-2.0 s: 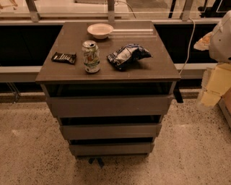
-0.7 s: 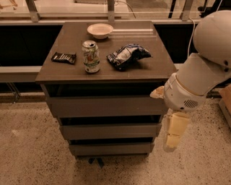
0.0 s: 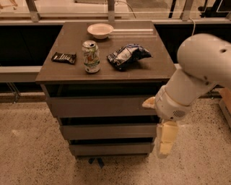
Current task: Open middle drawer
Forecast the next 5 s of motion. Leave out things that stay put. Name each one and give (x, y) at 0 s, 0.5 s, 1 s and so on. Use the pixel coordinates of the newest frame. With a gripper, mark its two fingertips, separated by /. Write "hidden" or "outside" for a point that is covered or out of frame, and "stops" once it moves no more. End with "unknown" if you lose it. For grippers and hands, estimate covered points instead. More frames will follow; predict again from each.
robot gripper: (142, 105)/(162, 157) (135, 120)/(155, 164) (131, 131)/(149, 170) (133, 131)/(151, 168) (141, 129)/(155, 164) (142, 128)/(155, 162) (140, 124)/(152, 159) (138, 125)/(150, 160) (138, 125)/(150, 161) (138, 126)/(149, 162) (140, 123)/(150, 160)

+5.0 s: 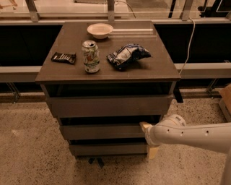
robot gripper: (140, 123)/(150, 160) (140, 121)/(150, 159) (138, 120)/(147, 158) (136, 119)/(143, 154) (133, 119)/(139, 151) (132, 120)/(135, 146) (132, 121)/(132, 135) stops

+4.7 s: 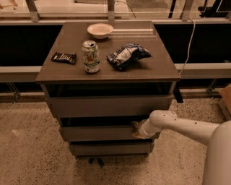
robot gripper: (132, 122)/(132, 135) (132, 122)/(132, 135) (132, 122)/(132, 135) (132, 122)/(137, 147) (132, 120)/(138, 151) (132, 119)/(139, 151) (132, 118)/(139, 151) (132, 121)/(136, 145) (132, 124)/(133, 137) (133, 126)/(133, 138) (133, 128)/(133, 139)

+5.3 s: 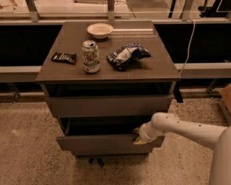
gray drawer: (110, 136) (110, 138) (110, 138) (110, 138) (110, 138) (110, 138) (110, 138) (110, 138) (110, 138) (110, 139) (110, 141)
robot gripper: (133, 131)/(134, 143) (132, 134)/(132, 146) (132, 135)/(132, 147) (132, 135)/(132, 147) (132, 135)/(132, 147) (131, 135)/(132, 150) (130, 135)/(133, 157) (131, 127)/(136, 163) (133, 129)/(136, 162) (135, 135)/(136, 159) (135, 144)/(135, 156)

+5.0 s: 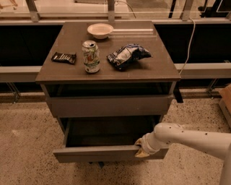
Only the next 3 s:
robot gripper: (135, 144)/(135, 156) (135, 148)/(136, 161) (134, 150)/(135, 162) (134, 149)/(135, 161) (134, 149)/(134, 161) (133, 143)/(138, 171) (136, 133)/(143, 172)

